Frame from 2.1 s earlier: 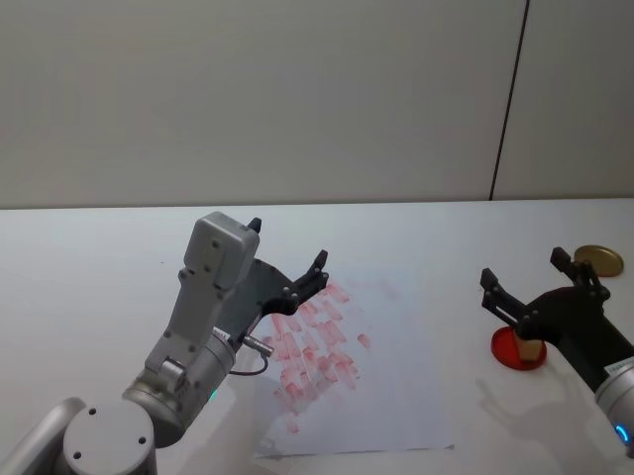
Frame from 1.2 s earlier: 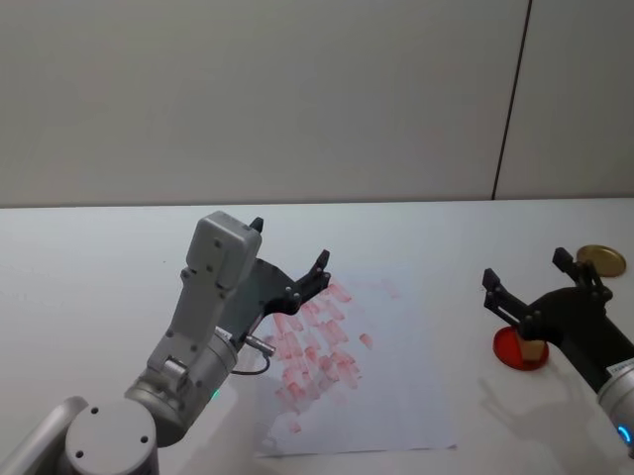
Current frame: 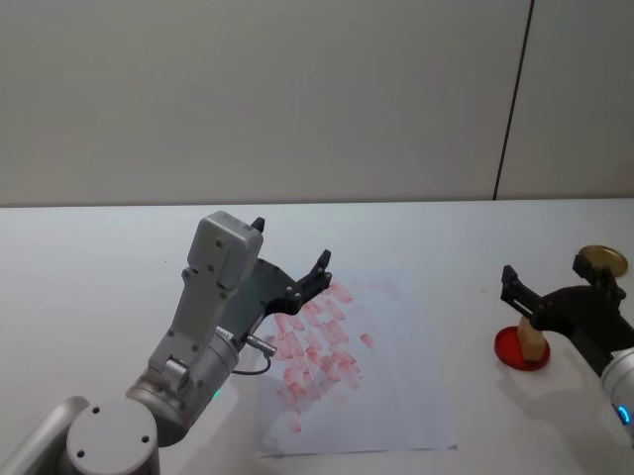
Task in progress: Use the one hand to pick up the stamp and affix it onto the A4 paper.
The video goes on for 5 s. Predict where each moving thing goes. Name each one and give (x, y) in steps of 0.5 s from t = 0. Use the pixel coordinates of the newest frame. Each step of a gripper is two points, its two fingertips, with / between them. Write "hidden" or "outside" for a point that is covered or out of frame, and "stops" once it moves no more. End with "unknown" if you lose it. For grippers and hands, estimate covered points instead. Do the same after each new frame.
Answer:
wooden stamp: (530, 338) (530, 338) (529, 338) (528, 338) (532, 339) (535, 344) (537, 340) (535, 294) (495, 285) (448, 289) (414, 296)
robot's right gripper: (502, 271)/(568, 258) (500, 287)/(565, 282) (490, 308)/(553, 307) (498, 321)/(539, 320) (521, 331)/(536, 330) (524, 339)/(538, 340) (523, 336)/(537, 336) (522, 282)/(537, 282) (490, 266)/(505, 265) (432, 281)/(446, 279) (401, 286)/(414, 284)

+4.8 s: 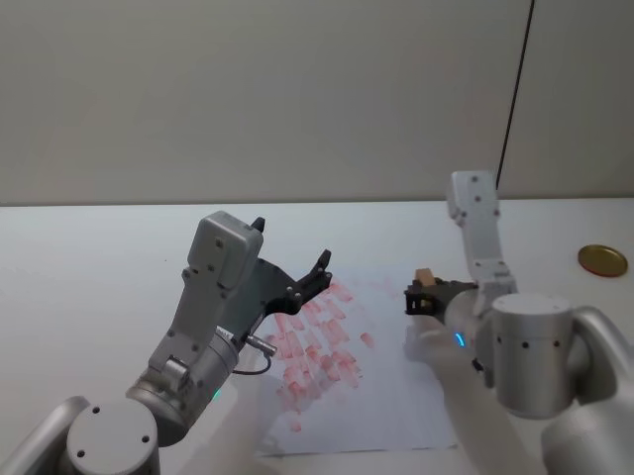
wooden stamp: (425, 291) (398, 303) (389, 305) (387, 307) (388, 305) (388, 273) (410, 219) (462, 232) (510, 270) (529, 317) (531, 337)
robot's right gripper: (412, 283)/(425, 281) (387, 295)/(400, 293) (378, 304)/(391, 301) (375, 310)/(387, 308) (375, 311)/(387, 309) (373, 276)/(386, 274) (389, 205)/(403, 203) (446, 219)/(461, 219) (498, 266)/(512, 266) (519, 297)/(535, 297) (504, 298)/(549, 300)

